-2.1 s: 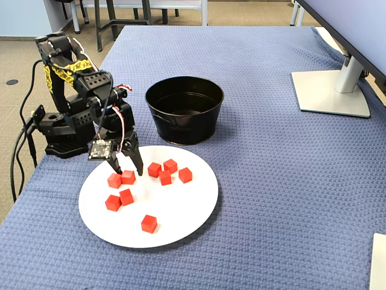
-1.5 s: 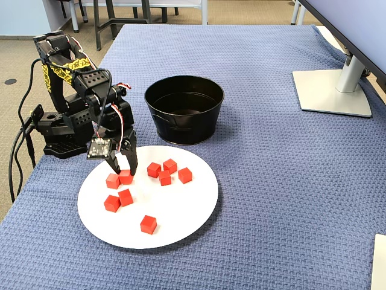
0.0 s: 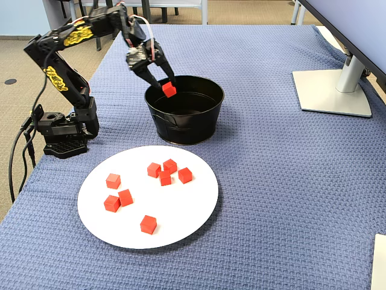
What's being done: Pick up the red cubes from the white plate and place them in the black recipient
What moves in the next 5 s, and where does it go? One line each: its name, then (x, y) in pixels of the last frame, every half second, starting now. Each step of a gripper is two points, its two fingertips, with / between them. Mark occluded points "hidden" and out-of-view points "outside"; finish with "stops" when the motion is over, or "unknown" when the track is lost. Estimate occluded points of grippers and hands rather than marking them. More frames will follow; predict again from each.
red cube: (169, 90) (179, 114) stops
red cube: (113, 181) (113, 181) (113, 181) (113, 181) (112, 181) (118, 166) (138, 127) (167, 98) (189, 111) (192, 115) (192, 115)
gripper: (168, 90)/(170, 90) (164, 92)/(181, 83) (128, 137)/(138, 137) (112, 163)/(121, 165) (109, 180)/(118, 182) (109, 183)/(111, 184) (130, 138)/(132, 138) (168, 98)/(170, 98) (178, 95)/(195, 88) (160, 132)/(174, 129) (141, 156)/(156, 153)

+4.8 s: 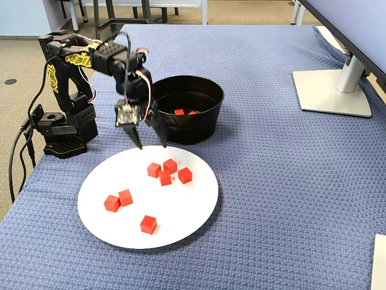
red cube: (154, 170) (154, 170) (154, 170) (154, 170) (154, 170) (152, 170) (159, 135) (172, 83) (178, 95) (184, 107) (186, 111)
gripper: (146, 151)/(159, 150) (141, 160)/(154, 153) (146, 160)/(156, 151) (152, 170)/(160, 162) (152, 176)/(158, 170) (151, 179)/(152, 178) (157, 146)/(158, 145) (173, 83)/(174, 81) (175, 95)/(190, 83) (159, 147)/(173, 142) (158, 178)/(171, 171)

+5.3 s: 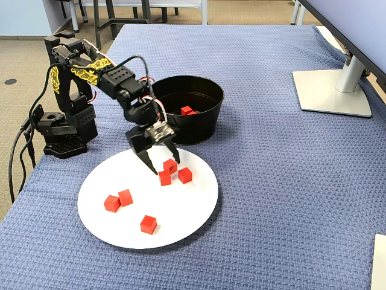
red cube: (170, 166) (170, 166) (169, 167) (165, 156) (168, 132) (182, 115) stops
red cube: (165, 178) (165, 178) (165, 178) (165, 178) (165, 178) (165, 178) (165, 178) (165, 178) (165, 178) (165, 178) (167, 152)
gripper: (161, 178)/(174, 171) (161, 171)/(174, 165) (162, 172)/(170, 168) (163, 177)/(165, 176) (162, 119)/(164, 117) (168, 97)/(184, 82) (152, 163)/(168, 156) (152, 183)/(166, 179) (156, 185)/(167, 183) (162, 181)/(169, 179) (164, 169)/(167, 168)

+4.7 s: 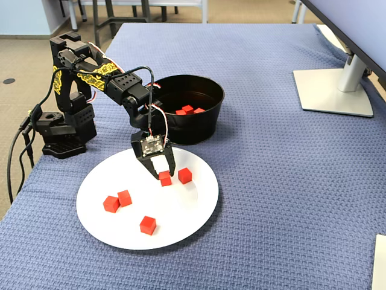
red cube: (165, 178) (168, 135) (182, 100) hidden hidden hidden hidden hidden hidden hidden (181, 112)
red cube: (185, 175) (185, 175) (185, 175) (185, 175) (185, 175) (185, 175) (185, 175) (185, 170) (185, 158) (179, 131) (174, 109)
gripper: (163, 181)/(166, 180) (166, 140)/(168, 139) (177, 87)/(186, 80) (170, 128)/(191, 116) (172, 171)/(185, 167) (178, 181)/(191, 177) (179, 184)/(191, 180) (183, 182)/(192, 178) (186, 167)/(188, 166) (183, 101)/(186, 99) (176, 115)/(194, 102)

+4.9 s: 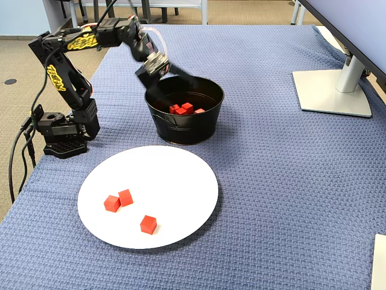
red cube: (148, 225) (148, 225) (148, 225) (148, 225) (148, 225) (148, 225) (146, 222) (142, 217) (157, 169) (180, 109) (183, 116)
gripper: (180, 105)/(197, 91) (142, 167)/(159, 162) (134, 198)/(145, 200) (139, 207)/(151, 209) (139, 213)/(152, 217) (141, 220)/(154, 225) (139, 225)/(145, 227) (139, 224)/(141, 225) (147, 170)/(149, 170) (179, 103)/(181, 102) (174, 98)/(193, 88)

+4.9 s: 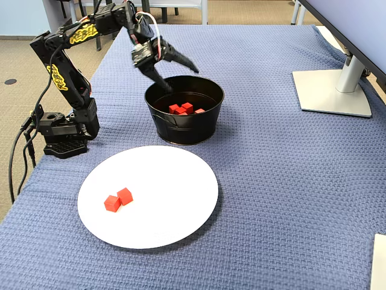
red cube: (124, 197) (124, 197) (124, 197) (124, 197) (125, 198) (126, 198) (130, 175) (152, 134) (186, 104) (196, 109) (196, 109)
gripper: (176, 90)/(195, 79) (140, 160)/(147, 161) (124, 184)/(127, 187) (125, 189)/(130, 193) (124, 194)/(131, 199) (125, 199)/(132, 203) (126, 199)/(128, 200) (154, 138)/(155, 138) (179, 87)/(192, 82) (136, 147)/(143, 147) (111, 187)/(120, 190)

